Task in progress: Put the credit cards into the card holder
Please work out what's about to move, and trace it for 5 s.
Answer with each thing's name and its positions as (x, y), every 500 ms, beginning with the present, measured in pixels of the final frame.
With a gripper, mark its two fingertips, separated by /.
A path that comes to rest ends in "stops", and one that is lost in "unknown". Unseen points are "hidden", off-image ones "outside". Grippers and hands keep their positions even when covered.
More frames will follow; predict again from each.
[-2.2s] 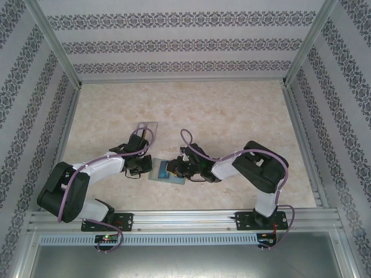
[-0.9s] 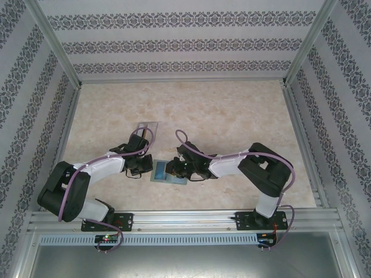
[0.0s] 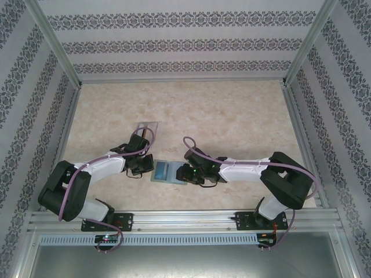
robot's left gripper: (152, 169)/(152, 168) (152, 168)/(152, 168) (153, 169)/(153, 169) (154, 168)/(154, 168) (155, 170)/(155, 170) (156, 167)/(162, 165) (165, 170)/(173, 168) (168, 171)/(174, 169) (170, 171)/(170, 171) (168, 172)/(168, 172) (172, 168)/(176, 167)
robot's right gripper: (178, 177)/(185, 179) (178, 177)/(181, 178) (176, 174)/(179, 175) (173, 173)/(178, 173) (171, 170)/(175, 171) (178, 166)/(183, 168) (179, 165)/(179, 165) (176, 165)/(176, 165) (175, 165)/(176, 165) (177, 166)/(178, 167) (179, 168)/(179, 168)

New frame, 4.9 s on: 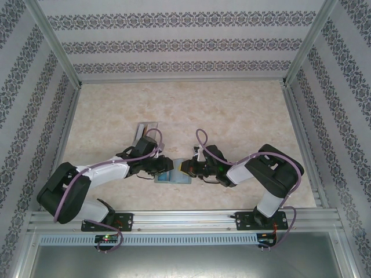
robot's left gripper: (170, 169)/(174, 168) (174, 171)/(179, 169) (169, 174)/(179, 172) (171, 174)/(174, 174) (169, 174)/(169, 174) (168, 173)/(170, 173) (167, 173)/(175, 173) (169, 175)/(175, 175) (168, 172)/(169, 171) (166, 173)/(167, 173) (159, 170)/(161, 170)

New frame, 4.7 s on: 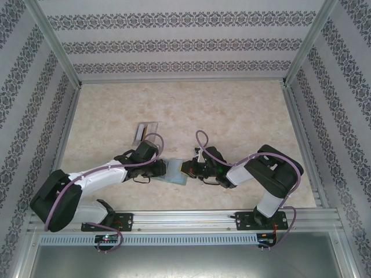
blue credit card: (162, 170) (163, 170) hidden hidden hidden (170, 168) (169, 168) hidden hidden hidden hidden
robot's left gripper: (163, 171)/(165, 170) (160, 169)/(165, 168) (164, 171)/(173, 171) (166, 174)/(175, 174) (169, 173)/(172, 173) (169, 173)/(171, 173) (167, 171)/(174, 171) (165, 172)/(174, 173) (169, 171)/(179, 173) (170, 173)/(174, 173) (171, 173)/(171, 173)
robot's right gripper: (179, 169)/(179, 169) (182, 170)/(183, 171) (179, 167)/(182, 170) (177, 167)/(181, 170) (180, 166)/(184, 169) (183, 166)/(188, 170) (182, 167)/(183, 168) (180, 166)/(180, 166) (179, 166)/(180, 167) stops

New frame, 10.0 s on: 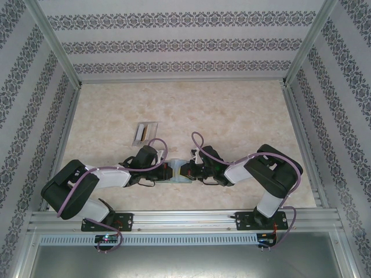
yellow credit card: (181, 171) (183, 170) (182, 170) (181, 169) (181, 169) (180, 169) (179, 170) (179, 170) (177, 169) (169, 170) (170, 163)
robot's left gripper: (173, 174)/(173, 174) (169, 170)/(169, 169) (166, 174)/(167, 174) (172, 174)/(172, 174) (174, 174)/(174, 174) (174, 173)/(174, 173) (175, 173)/(175, 173) (175, 173)/(175, 173) (168, 166)/(174, 165) (144, 162)/(153, 157) (135, 149)/(148, 144)
robot's right gripper: (178, 172)/(179, 173) (178, 171)/(178, 171) (177, 170)/(180, 172) (174, 167)/(179, 170) (173, 166)/(178, 169) (177, 168)/(183, 171) (176, 169)/(180, 172) (177, 170)/(179, 171) (176, 171)/(176, 171) (163, 170)/(166, 172) (162, 161)/(168, 163)

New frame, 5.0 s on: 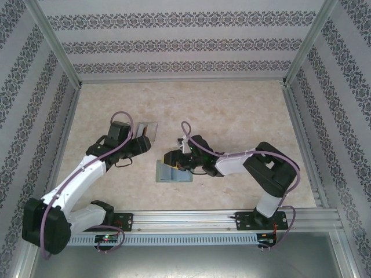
robot's left gripper: (135, 149)/(148, 144) (133, 144)/(147, 140) (137, 138)/(151, 134) (142, 130)/(152, 129) (141, 129)/(151, 129) (138, 129)/(143, 130) (136, 129)/(140, 129) (139, 128)/(139, 128) stops
robot's right gripper: (162, 161)/(167, 164) (163, 171)/(168, 173) (167, 161)/(172, 163) (184, 159)/(191, 161) (190, 158)/(197, 160) (192, 159)/(199, 161) stops

